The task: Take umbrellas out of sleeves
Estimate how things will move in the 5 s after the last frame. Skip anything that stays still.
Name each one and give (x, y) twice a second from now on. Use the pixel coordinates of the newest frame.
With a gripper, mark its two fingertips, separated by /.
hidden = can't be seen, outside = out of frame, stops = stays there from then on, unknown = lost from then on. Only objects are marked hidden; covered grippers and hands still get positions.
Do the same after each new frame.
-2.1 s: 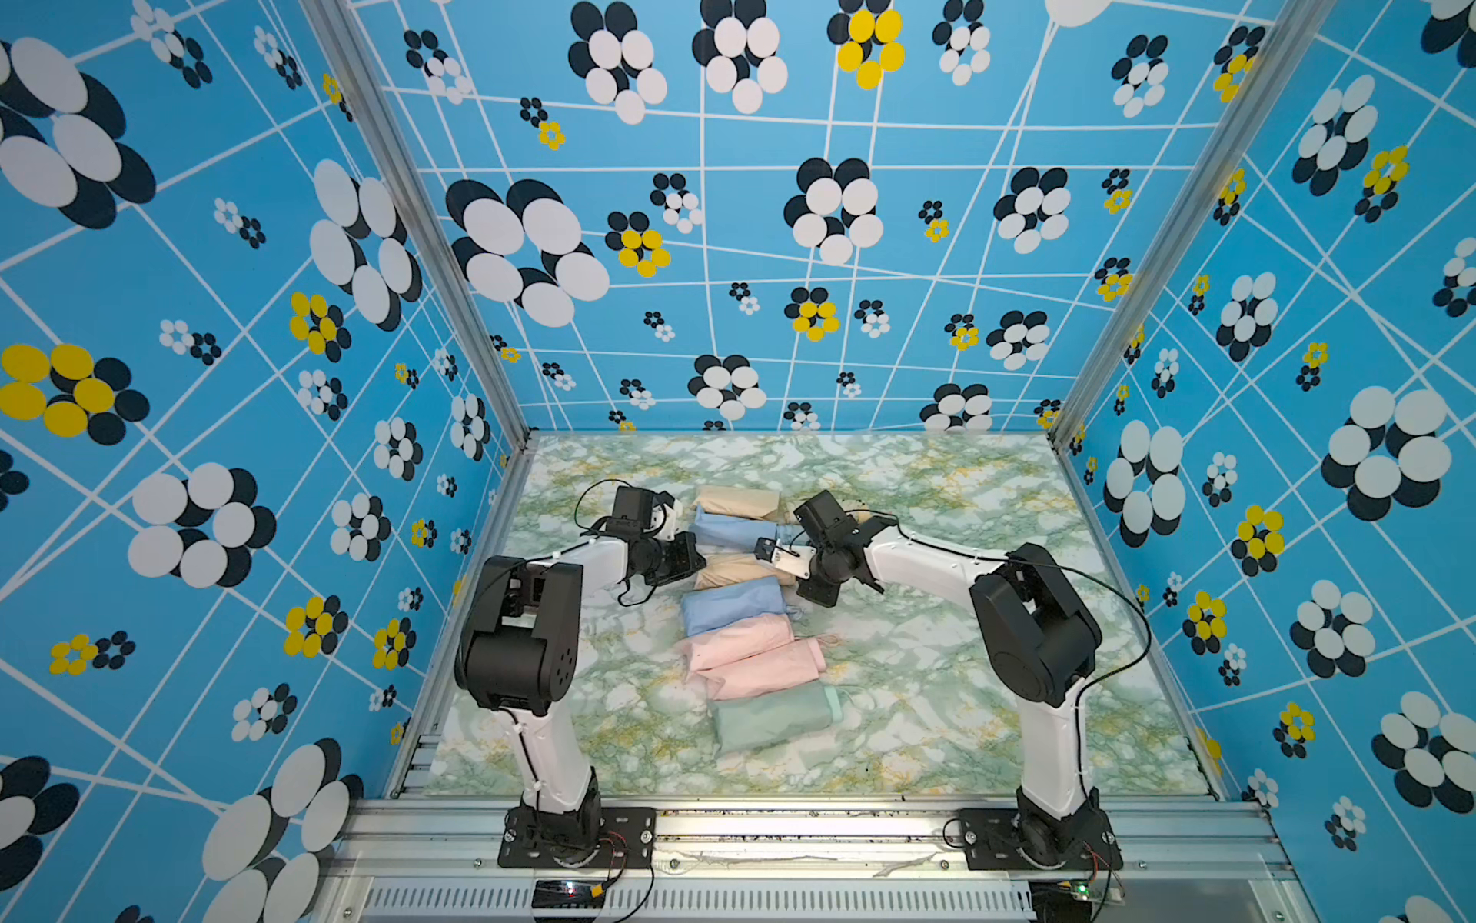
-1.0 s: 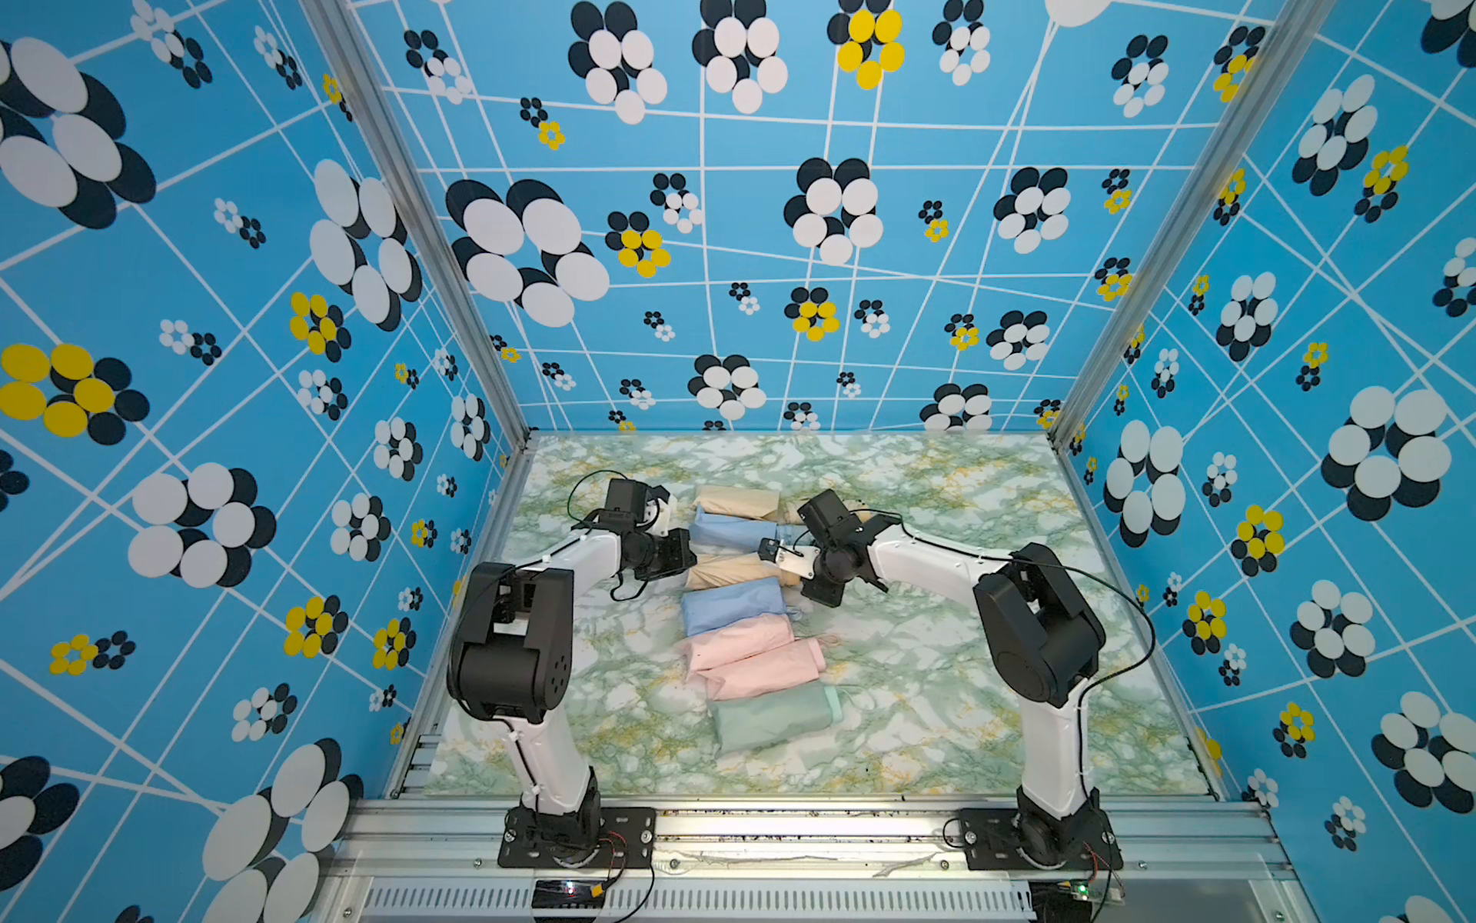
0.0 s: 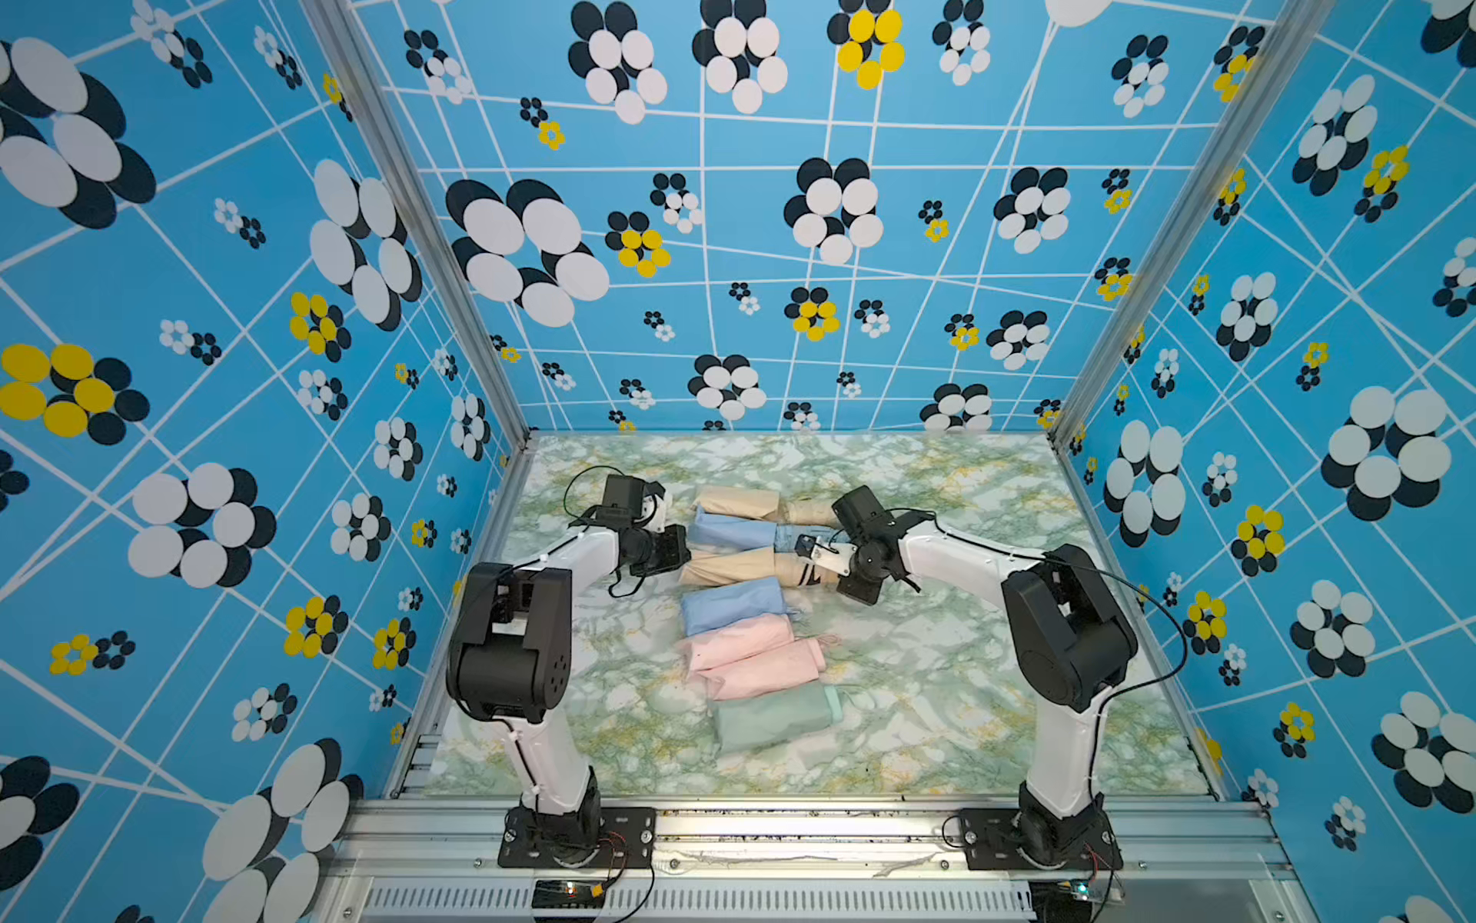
robot's left gripper: (689, 553)/(689, 553) (689, 547)/(689, 547) (678, 548)/(696, 544) (661, 543)/(689, 536) (658, 574)/(686, 563) (668, 591)/(694, 580) (677, 600)/(698, 591) (686, 608)/(703, 600) stops
robot's right gripper: (849, 581)/(849, 581) (866, 579)/(866, 579) (869, 586)/(875, 570) (839, 568)/(859, 524) (810, 590)/(825, 545) (799, 603)/(810, 562) (796, 607)/(806, 569) (791, 613)/(801, 575) (781, 621)/(791, 580) (773, 635)/(784, 590) (797, 628)/(807, 590)

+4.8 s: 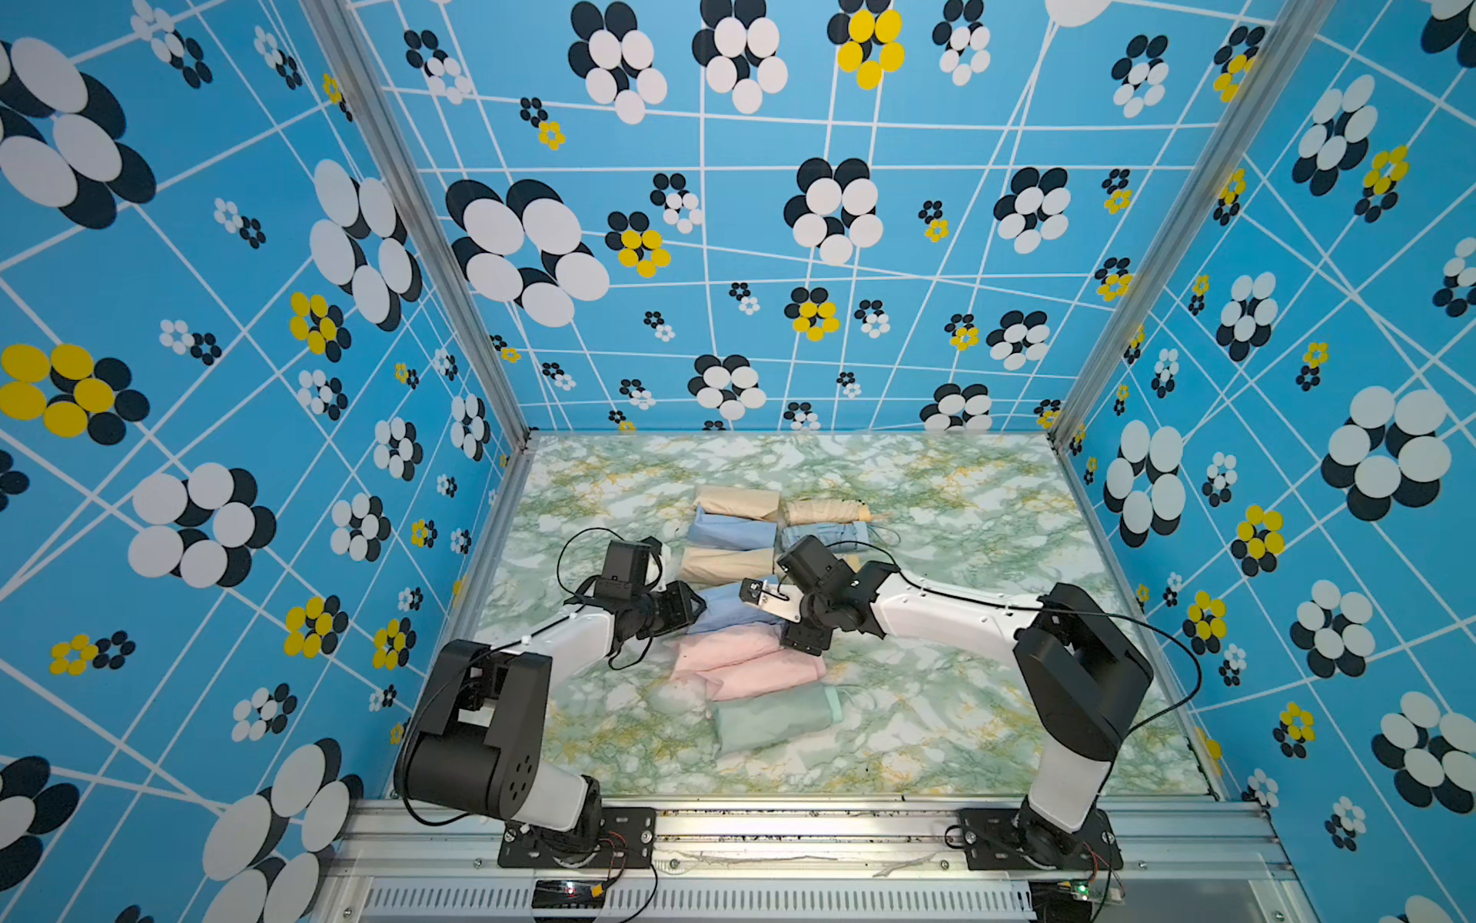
robot's right gripper: (787, 637)/(797, 595) (793, 598)/(804, 566) (787, 612)/(795, 582) (781, 613)/(786, 589) (777, 611)/(781, 587) (775, 613)/(779, 589) (779, 613)/(781, 593) (779, 610)/(781, 593) (784, 611)/(785, 594) (789, 612)/(790, 595) (806, 611)/(807, 595)

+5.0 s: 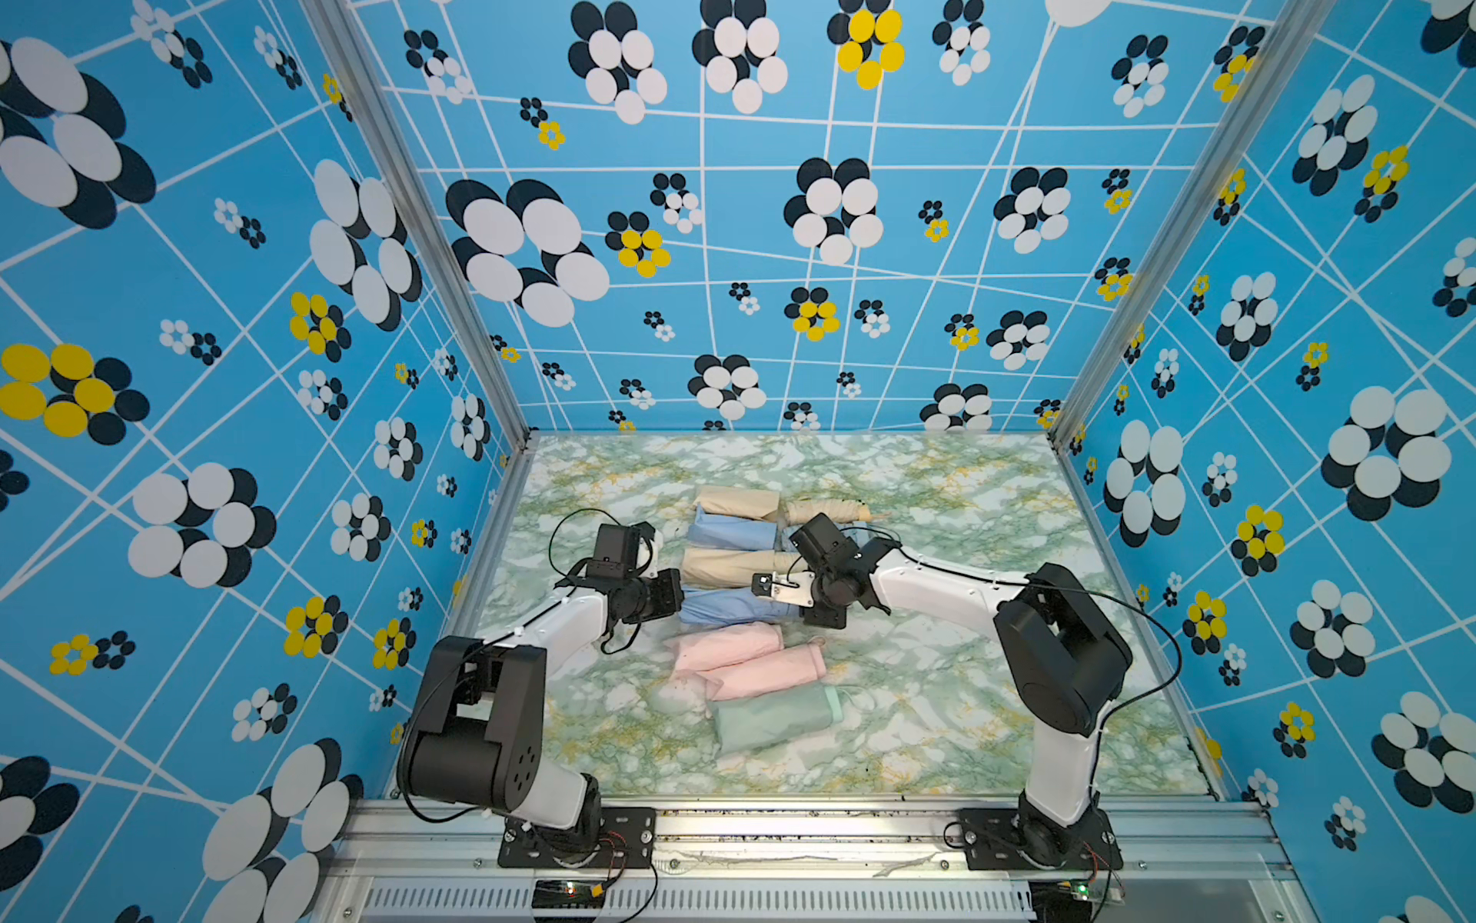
blue umbrella: (759, 605) (770, 600) (779, 598) (787, 596) (789, 595) (795, 595) (806, 593) (815, 591) (821, 592) stops
robot's left gripper: (682, 594)/(682, 594) (682, 594)/(682, 594) (682, 591)/(682, 591) (682, 590)/(682, 590) (680, 591)/(680, 591) (679, 589)/(679, 589) (679, 590)/(679, 590) (679, 591)/(679, 591) (669, 589)/(688, 584) (653, 590)/(681, 580) (657, 633)/(685, 621)
robot's right gripper: (807, 611)/(808, 595) (818, 608)/(818, 591) (825, 606)/(825, 589) (831, 604)/(832, 588) (835, 603)/(836, 587) (839, 602)/(839, 586) (848, 601)/(848, 585) (855, 601)/(856, 585) (861, 607)/(867, 581) (839, 589)/(857, 542) (801, 635)/(811, 585)

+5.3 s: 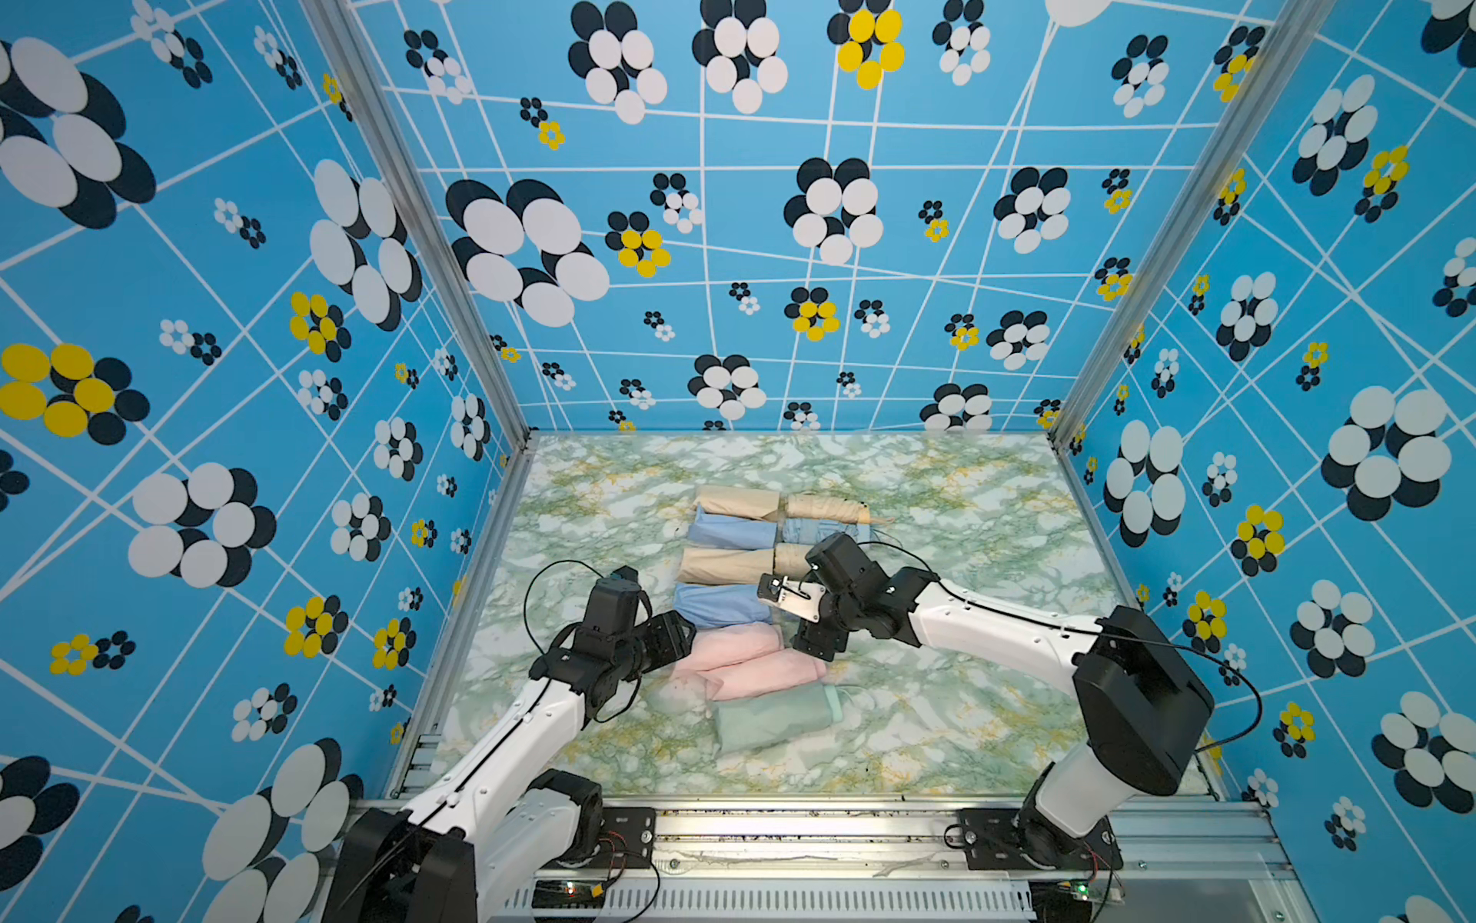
robot's right gripper: (793, 640)/(805, 591) (785, 646)/(797, 598) (794, 677)/(802, 627) (785, 675)/(792, 627) (789, 666)/(792, 626) stops

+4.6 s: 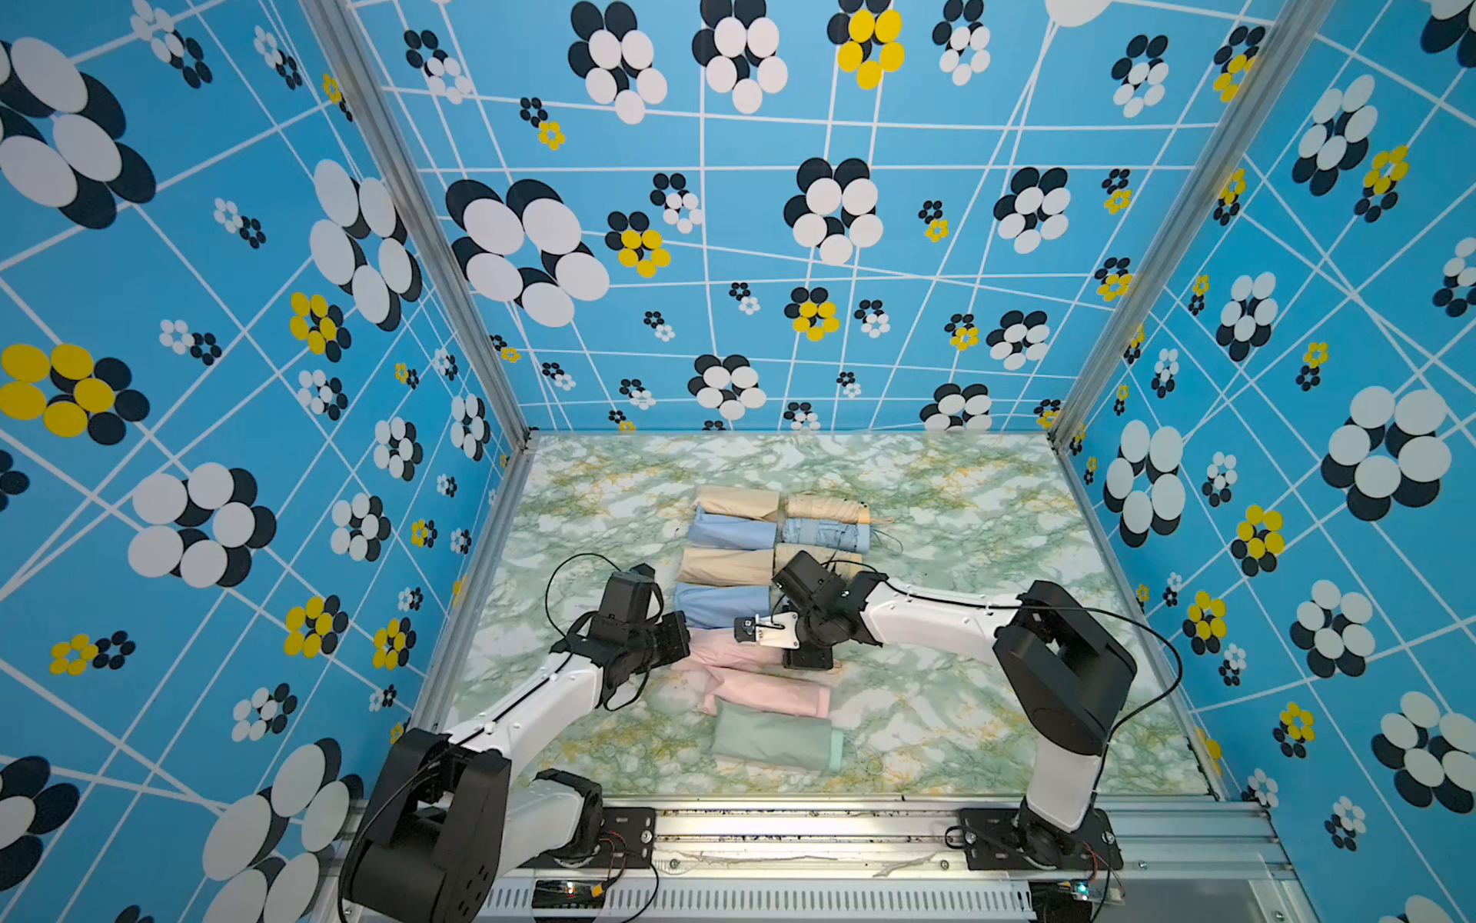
pink umbrella: (740, 651) (745, 651) (766, 645) (787, 640) (806, 636) (816, 635) stops
robot's left gripper: (688, 634)/(689, 634) (683, 633)/(683, 633) (679, 629)/(679, 629) (678, 627)/(678, 627) (675, 626)/(675, 626) (676, 623)/(677, 623) (668, 623)/(686, 615) (654, 607)/(684, 595) (690, 648)/(720, 638) (711, 665)/(738, 655) (714, 673)/(730, 668)
robot's right gripper: (787, 662)/(786, 633) (791, 661)/(790, 632) (809, 658)/(808, 629) (828, 654)/(827, 625) (851, 648)/(850, 622) (861, 643)/(860, 620) (868, 648)/(867, 615) (857, 637)/(864, 586) (832, 662)/(848, 601) (827, 672)/(849, 614) (820, 681)/(842, 625)

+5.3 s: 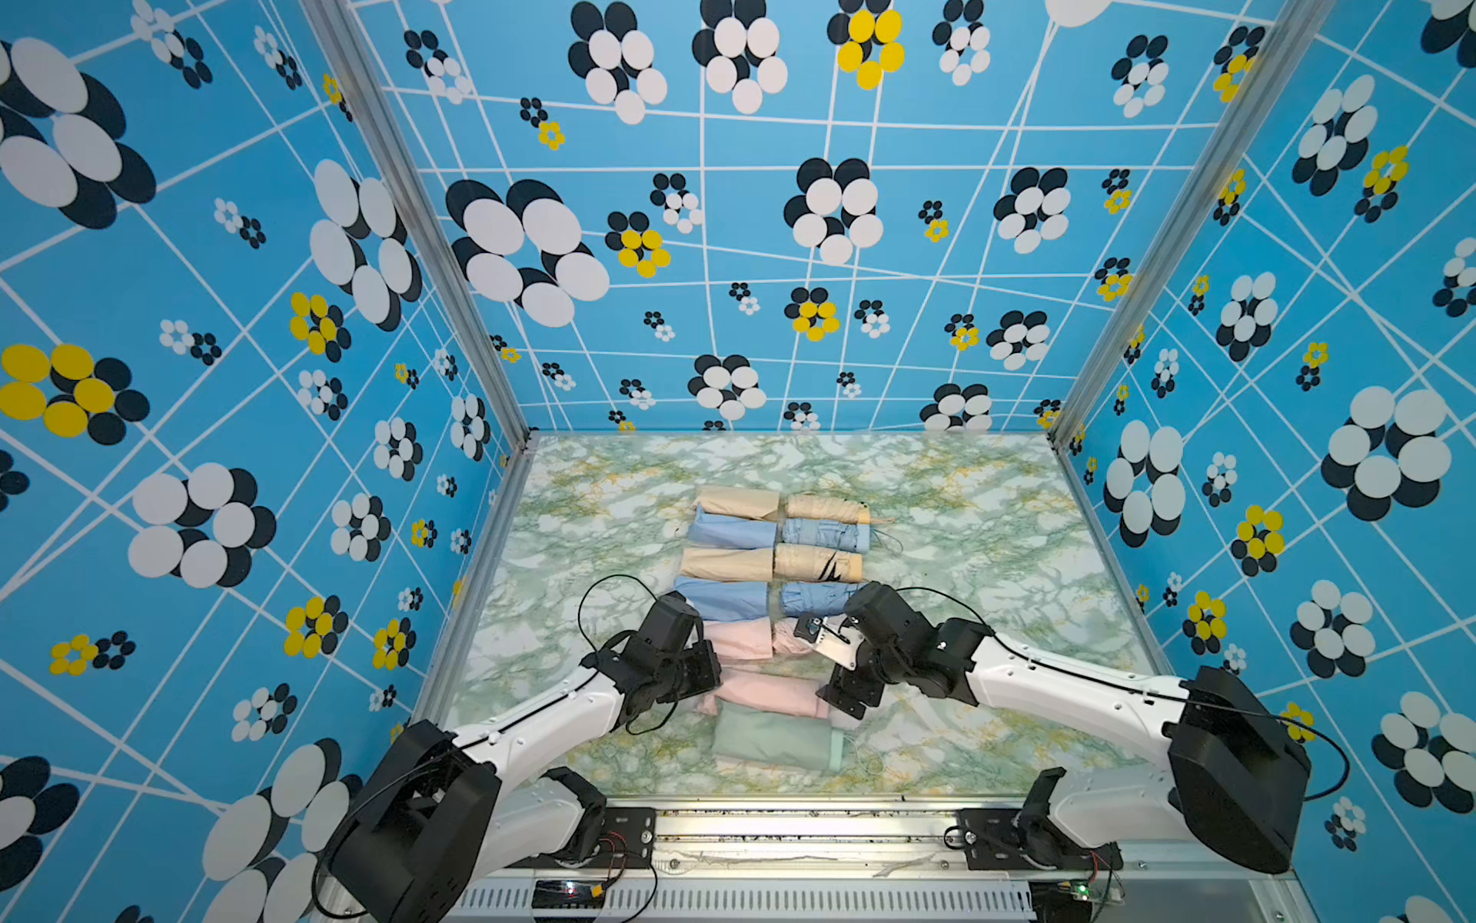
pink umbrella in sleeve: (770, 692) (757, 689) (749, 686) (747, 685) (747, 685) (747, 685) (746, 685) (739, 682) stops
robot's left gripper: (716, 667)/(722, 666) (701, 658)/(701, 658) (692, 662)/(692, 662) (693, 661)/(693, 661) (693, 662)/(694, 662) (694, 662)/(694, 662) (691, 660)/(691, 660) (679, 652)/(679, 652) stops
robot's right gripper: (820, 693)/(838, 638) (820, 699)/(835, 642) (813, 714)/(823, 656) (803, 709)/(808, 660) (803, 708)/(806, 667) (798, 702)/(800, 670) (798, 700)/(799, 669) (797, 692)/(797, 663) (808, 700)/(807, 660) (795, 698)/(794, 656) (785, 691)/(784, 659)

